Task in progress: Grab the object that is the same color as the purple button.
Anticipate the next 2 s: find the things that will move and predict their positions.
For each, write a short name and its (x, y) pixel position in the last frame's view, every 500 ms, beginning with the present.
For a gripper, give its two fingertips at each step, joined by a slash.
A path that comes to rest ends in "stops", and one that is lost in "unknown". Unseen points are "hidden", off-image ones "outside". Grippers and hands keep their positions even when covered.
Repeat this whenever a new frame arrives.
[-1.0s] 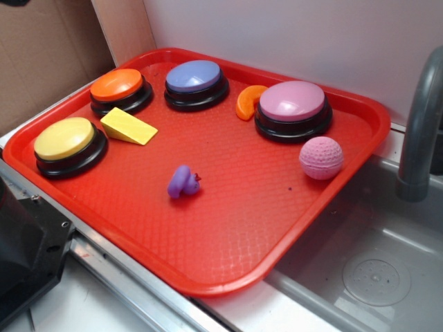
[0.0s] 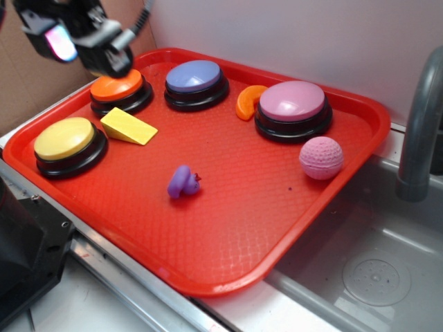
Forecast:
purple rubber duck: (183, 182) (183, 182) (183, 182) (182, 184) (172, 147)
robot's right gripper: (75, 60)/(117, 69) (158, 144)/(205, 155) (172, 182)/(223, 198) (175, 186)/(213, 197) (174, 154)/(200, 162)

